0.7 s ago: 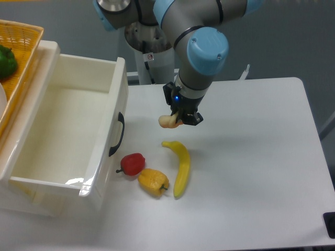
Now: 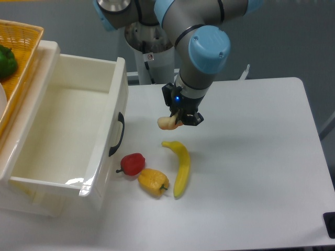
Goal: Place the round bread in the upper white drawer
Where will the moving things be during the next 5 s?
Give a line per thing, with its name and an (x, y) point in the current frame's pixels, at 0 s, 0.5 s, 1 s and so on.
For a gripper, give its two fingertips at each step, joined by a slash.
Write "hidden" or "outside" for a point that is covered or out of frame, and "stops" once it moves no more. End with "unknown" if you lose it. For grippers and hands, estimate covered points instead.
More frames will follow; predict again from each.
round bread: (170, 123) (168, 126) (159, 127) (142, 121) (123, 109) (100, 101) (85, 99) (78, 100) (71, 100) (82, 102) (93, 105)
gripper: (177, 121)/(172, 115) (177, 124)/(171, 118) (168, 125)/(161, 120) (151, 117)/(143, 112) (136, 106)/(127, 100) (110, 95)/(100, 88) (93, 96)/(84, 89) (85, 97)/(77, 90) (81, 99)/(72, 91) (77, 102)/(67, 93) (81, 105)/(61, 88)

